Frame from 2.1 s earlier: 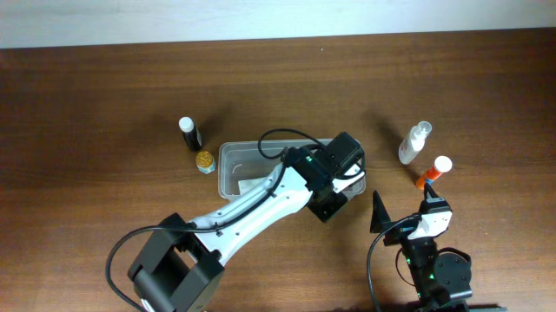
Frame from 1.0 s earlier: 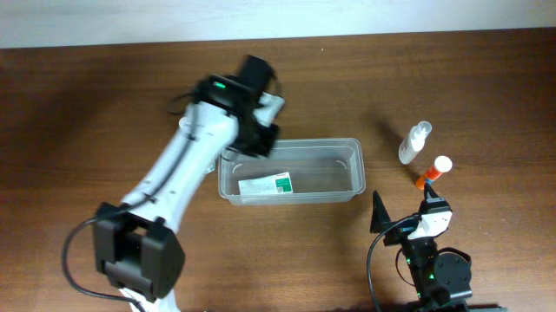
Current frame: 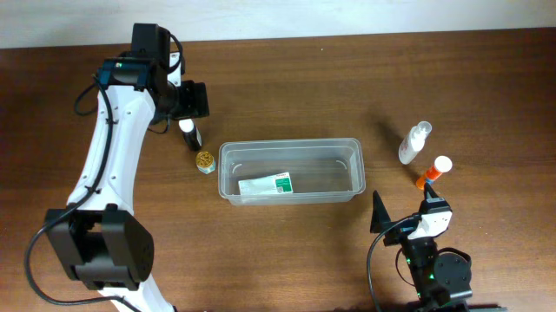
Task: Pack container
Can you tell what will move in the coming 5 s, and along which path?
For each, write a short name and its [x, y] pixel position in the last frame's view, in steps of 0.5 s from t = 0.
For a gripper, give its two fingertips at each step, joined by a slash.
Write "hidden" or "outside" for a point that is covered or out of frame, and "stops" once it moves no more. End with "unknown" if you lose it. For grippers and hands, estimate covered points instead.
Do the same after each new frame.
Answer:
dark bottle with white cap: [190, 133] [190, 133] [190, 133] [190, 133] [190, 133] [187, 131] [184, 127] [181, 124] [203, 126] [234, 138] [251, 147]
robot's left gripper: [169, 115]/[206, 108] [173, 123]/[208, 117] [176, 133]/[208, 127] [177, 133]/[205, 127] [182, 134]/[203, 129] [184, 133]/[196, 130] [183, 132]/[195, 129] [175, 118]/[188, 116] [189, 116]/[204, 115] [232, 136]/[247, 137] [236, 146]/[250, 146]

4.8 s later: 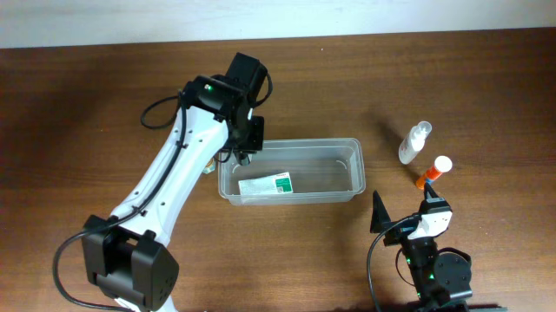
dark bottle with white cap: [242, 148] [265, 146] [301, 151] [312, 155] [312, 160] [310, 164] [309, 166] [309, 169] stops
robot's left gripper: [236, 144]/[250, 145] [259, 142]/[273, 143] [294, 147]/[308, 148] [304, 153]/[318, 153] [304, 156]/[318, 156] [301, 162]/[314, 162] [305, 165]/[318, 164] [304, 165]/[317, 164] [303, 169]/[316, 168] [300, 168]/[319, 167] [299, 167]/[321, 165]

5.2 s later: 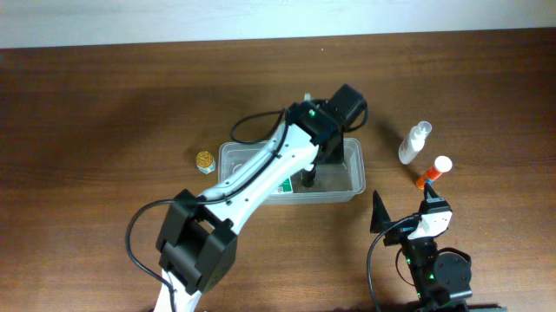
robot's left gripper: [304, 152]/[329, 151] [231, 126]/[262, 123] [183, 129]/[214, 123] [177, 146]/[207, 137] [192, 165]/[220, 155] [197, 167]/[217, 159] [196, 165]/[212, 160] [185, 138]/[201, 133] [217, 130]/[236, 129] [245, 148]/[263, 148] [254, 155]/[271, 154]

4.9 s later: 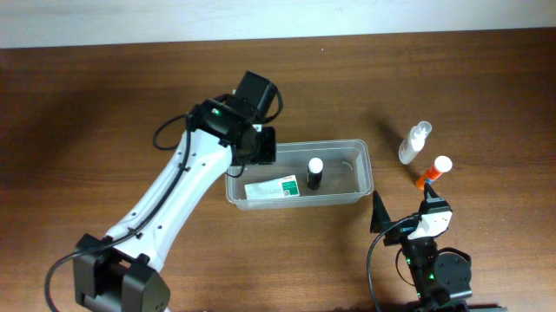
robot's left gripper: [250, 154]/[268, 154] [251, 158]/[268, 157] [253, 167]/[270, 166] [259, 167]/[275, 165] [259, 173]/[275, 171] [254, 175]/[277, 173] [264, 154]/[264, 154] [285, 194]/[285, 194] [290, 217]/[290, 217] [298, 210]/[298, 210] [301, 203]/[301, 203]

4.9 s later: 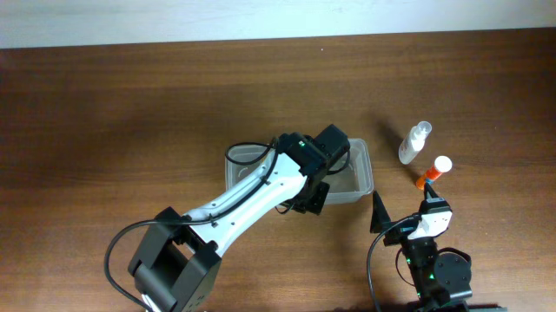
robot's left gripper: [300, 204]/[300, 204] [301, 200]/[301, 200] [294, 195]/[294, 195] [272, 165]/[272, 165] [110, 155]/[161, 134] stops
robot's right gripper: [377, 192]/[420, 187] [377, 192]/[420, 187] [377, 192]/[420, 187] [377, 192]/[420, 187] [377, 192]/[420, 187] [377, 191]/[420, 184] [397, 175]/[450, 163] [405, 147]/[462, 136] [406, 129]/[461, 118] [420, 124]/[469, 125] [414, 106]/[461, 108]

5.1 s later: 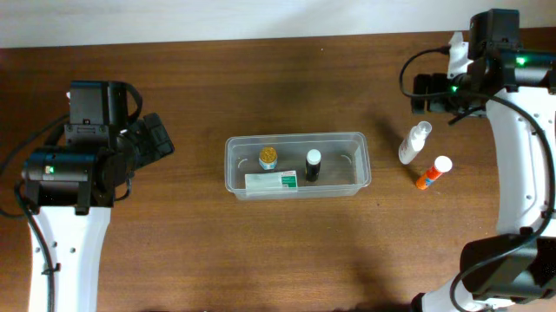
white spray bottle: [414, 143] [414, 143] [414, 143] [414, 143] [414, 143] [414, 143] [414, 143] [415, 143] [420, 134] [413, 121] [375, 119]
robot's right gripper: [412, 102]/[458, 105] [394, 124]/[435, 127] [398, 135]/[439, 138] [399, 135]/[433, 138] [403, 132]/[428, 134] [407, 133]/[423, 134] [411, 134]/[423, 134] [413, 134]/[421, 134] [418, 131]/[424, 131] [419, 115]/[425, 115] [378, 118]/[384, 117]

